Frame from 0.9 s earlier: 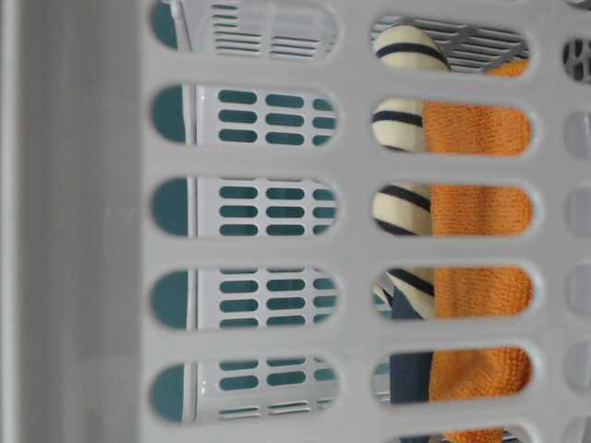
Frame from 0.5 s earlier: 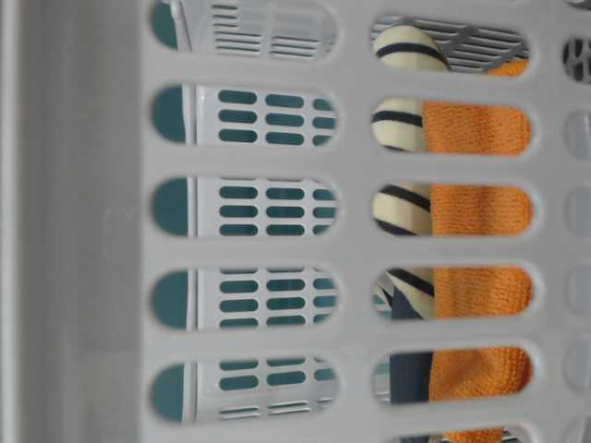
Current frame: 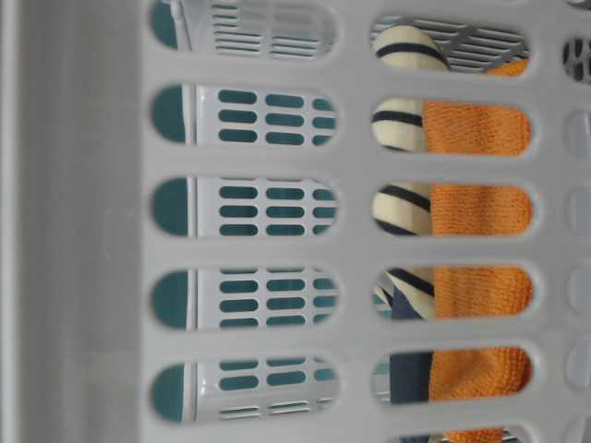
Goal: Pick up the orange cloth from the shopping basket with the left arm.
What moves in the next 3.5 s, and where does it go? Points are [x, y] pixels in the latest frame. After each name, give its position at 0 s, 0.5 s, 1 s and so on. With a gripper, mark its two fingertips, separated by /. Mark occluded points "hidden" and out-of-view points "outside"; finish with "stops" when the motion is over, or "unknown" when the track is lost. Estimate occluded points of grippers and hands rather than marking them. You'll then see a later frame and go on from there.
orange cloth: [482, 258] [482, 258] [464, 258] [447, 257] [364, 255] hidden hidden hidden
black robot gripper: outside [328, 256]/[317, 246] [374, 255]/[367, 246] [421, 255]/[417, 245] [406, 257]/[406, 244] outside outside outside

